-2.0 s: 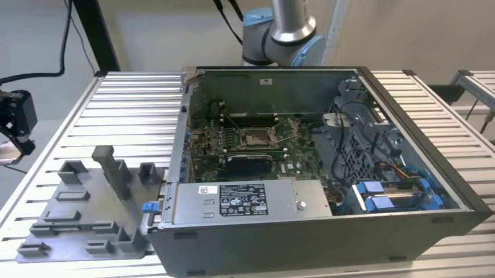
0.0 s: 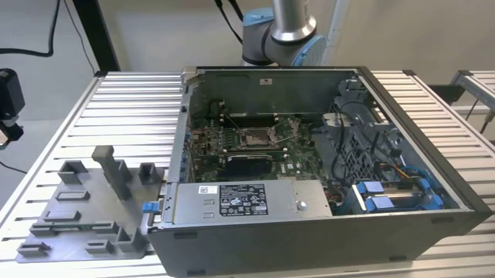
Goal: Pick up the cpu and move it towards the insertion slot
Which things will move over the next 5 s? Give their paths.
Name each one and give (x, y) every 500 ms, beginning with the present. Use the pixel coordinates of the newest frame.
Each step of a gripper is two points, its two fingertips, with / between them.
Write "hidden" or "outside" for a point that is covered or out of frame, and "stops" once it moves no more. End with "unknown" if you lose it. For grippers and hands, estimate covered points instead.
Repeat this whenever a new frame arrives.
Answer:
square metallic CPU: (0, 141) hidden hidden hidden hidden hidden hidden (2, 128) (9, 127) (18, 126) (29, 126)
gripper: outside outside outside outside outside outside outside (6, 125)/(6, 125) (15, 125)/(15, 125) (25, 125)/(25, 125) (35, 124)/(35, 124)

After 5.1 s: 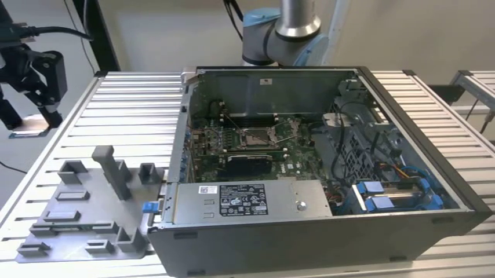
square metallic CPU: (31, 126) (41, 126) (52, 125) (62, 125) (72, 125) (82, 124) (92, 124) (102, 123) (112, 123) (122, 123) (133, 122)
gripper: (37, 124)/(37, 124) (47, 124)/(47, 124) (57, 124)/(57, 124) (67, 124)/(67, 124) (77, 124)/(77, 124) (86, 123)/(86, 123) (96, 123)/(96, 123) (106, 123)/(106, 123) (116, 123)/(116, 123) (127, 123)/(127, 123) (137, 122)/(137, 122)

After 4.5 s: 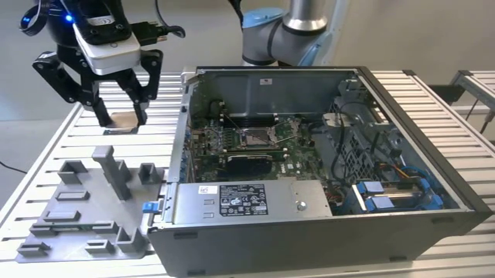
square metallic CPU: (122, 123) (133, 122) (144, 122) (154, 121) (165, 121) (174, 121) (183, 120) (192, 120) (202, 119) (211, 119) (220, 119)
gripper: (127, 123)/(127, 123) (137, 122)/(137, 122) (147, 122)/(147, 122) (156, 122)/(156, 122) (165, 122)/(165, 122) (174, 122)/(174, 122) (183, 121)/(183, 121) (192, 121)/(192, 121) (201, 121)/(201, 121) (210, 121)/(210, 121) (218, 121)/(218, 121)

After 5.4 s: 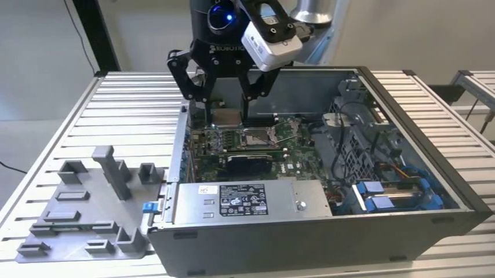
square metallic CPU: (227, 118) (233, 118) (240, 118) (249, 117) (257, 117) (264, 117) (270, 117) (275, 117) (281, 116) (286, 116) (287, 116)
gripper: (225, 121)/(225, 121) (233, 120)/(233, 120) (240, 120)/(240, 120) (247, 120)/(247, 120) (254, 120)/(254, 120) (261, 120)/(261, 120) (267, 120)/(267, 120) (272, 120)/(272, 120) (277, 119)/(277, 119) (282, 119)/(282, 119) (284, 119)/(284, 119)

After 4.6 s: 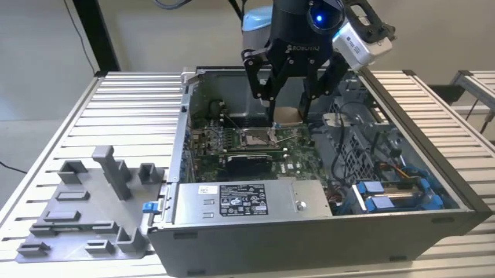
square metallic CPU: (287, 116) (287, 115) (287, 115) (286, 113) (285, 110) (284, 108) (283, 105) (282, 101) (281, 98) (280, 95) (279, 92)
gripper: (283, 119)/(283, 119) (284, 119)/(284, 119) (284, 118)/(284, 118) (282, 114)/(282, 114) (282, 114)/(282, 114) (281, 112)/(281, 112) (280, 108)/(280, 108) (279, 104)/(279, 104) (278, 101)/(278, 101) (277, 98)/(277, 98) (276, 95)/(276, 95)

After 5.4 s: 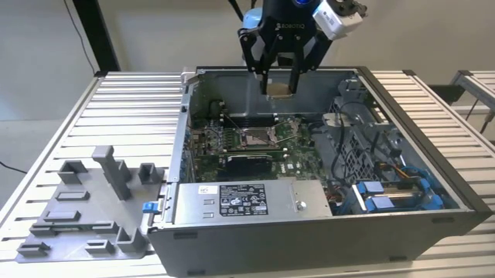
square metallic CPU: (278, 90) (277, 88) (277, 86) (275, 83) (273, 80) (271, 78) (270, 75) (269, 73) (268, 71) stops
gripper: (276, 94)/(276, 94) (275, 91)/(275, 91) (274, 89)/(274, 89) (273, 86)/(273, 86) (270, 83)/(270, 83) (269, 80)/(269, 80) (268, 77)/(268, 77) (266, 75)/(266, 75) (265, 72)/(265, 72) stops

